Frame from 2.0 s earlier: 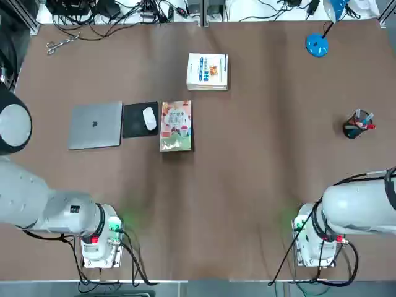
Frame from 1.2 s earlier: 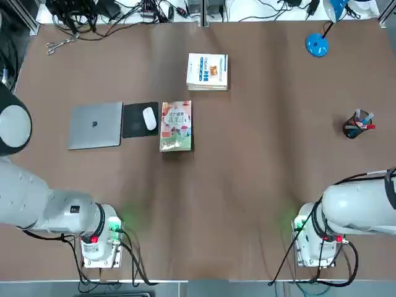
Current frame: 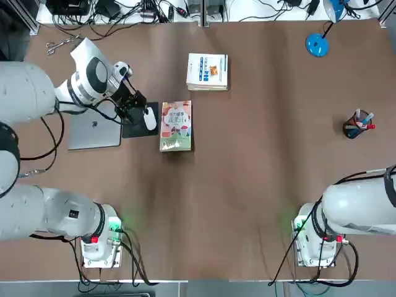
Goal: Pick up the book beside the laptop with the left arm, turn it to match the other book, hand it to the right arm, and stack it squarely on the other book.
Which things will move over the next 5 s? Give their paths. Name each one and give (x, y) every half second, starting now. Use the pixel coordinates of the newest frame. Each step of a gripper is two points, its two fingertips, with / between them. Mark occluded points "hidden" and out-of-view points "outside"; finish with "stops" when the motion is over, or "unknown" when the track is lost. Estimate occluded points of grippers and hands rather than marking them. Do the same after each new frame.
colorful pink and green book: (176, 126) (176, 126) (176, 126) (176, 126) (176, 126) (176, 126) (177, 125) (177, 121) (176, 112) (174, 96) (172, 80)
left gripper: (132, 123)/(148, 113) (142, 136)/(154, 125) (150, 147)/(160, 135) (154, 150)/(164, 137) (158, 150)/(168, 136) (162, 148)/(170, 136) (167, 142)/(171, 137) (169, 133)/(171, 130) (168, 121)/(169, 118) (164, 102)/(166, 100) (161, 83)/(163, 81)

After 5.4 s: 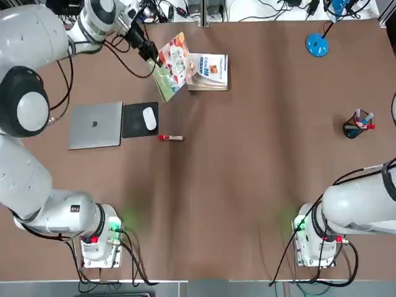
colorful pink and green book: (170, 67) (171, 59) (173, 52) (186, 51) (196, 50) (197, 55) (199, 59) (199, 61) (204, 61) (205, 61) (206, 69)
left gripper: (158, 67)/(161, 65) (158, 58)/(161, 56) (158, 48)/(160, 47) (171, 49)/(173, 48) (181, 49)/(183, 48) (182, 54)/(185, 53) (184, 59)/(187, 58) (184, 61)/(187, 59) (189, 59)/(192, 58) (191, 59)/(193, 58) (190, 62)/(194, 60)

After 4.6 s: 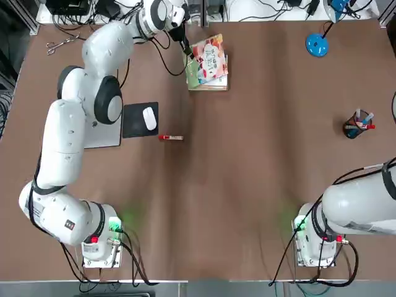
colorful pink and green book: (205, 61) (207, 71) stops
left gripper: (191, 59)/(193, 58) (189, 63)/(194, 60) (187, 59)/(191, 57) (161, 39)/(165, 36) (122, 16)/(127, 12) outside outside outside outside outside outside
right gripper: outside outside outside outside (286, 22)/(283, 18) (246, 40)/(244, 37) (219, 61)/(217, 59) (204, 78)/(202, 76) (199, 87)/(198, 85) (197, 85)/(195, 83) (196, 80)/(194, 78)

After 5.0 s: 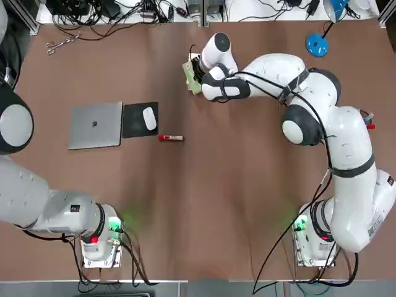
right gripper: (196, 80)/(194, 78) (196, 78)/(194, 76) (196, 75)/(194, 74) (197, 69)/(196, 68) (197, 62)/(196, 60) (206, 52)/(204, 50) (213, 49)/(211, 47) (218, 53)/(216, 51) (223, 56)/(221, 54) (221, 59)/(219, 57) (220, 61)/(218, 59)

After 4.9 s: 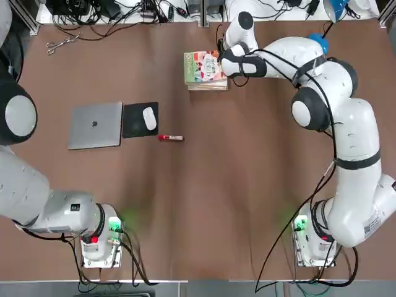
right gripper: (220, 61)/(218, 59) (222, 62)/(220, 60) (223, 63)/(221, 61) (223, 61)/(221, 59) (223, 55)/(221, 53) (223, 49)/(221, 47) (218, 48)/(216, 47) (210, 51)/(208, 49) (201, 56)/(200, 54) (200, 63)/(198, 61) (196, 68)/(194, 67)

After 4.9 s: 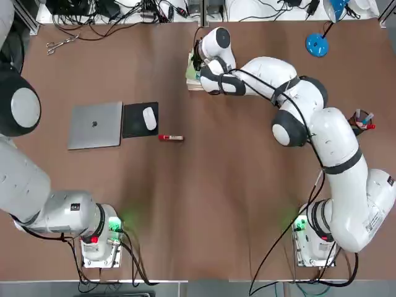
right gripper: (196, 68)/(194, 66) (195, 70)/(194, 68) (195, 71)/(193, 69) (195, 72)/(193, 70) (194, 73)/(193, 71) (194, 74)/(192, 72) (194, 74)/(192, 72) (192, 68)/(190, 66) (205, 45)/(203, 43) (234, 30)/(232, 28) (267, 19)/(265, 16)

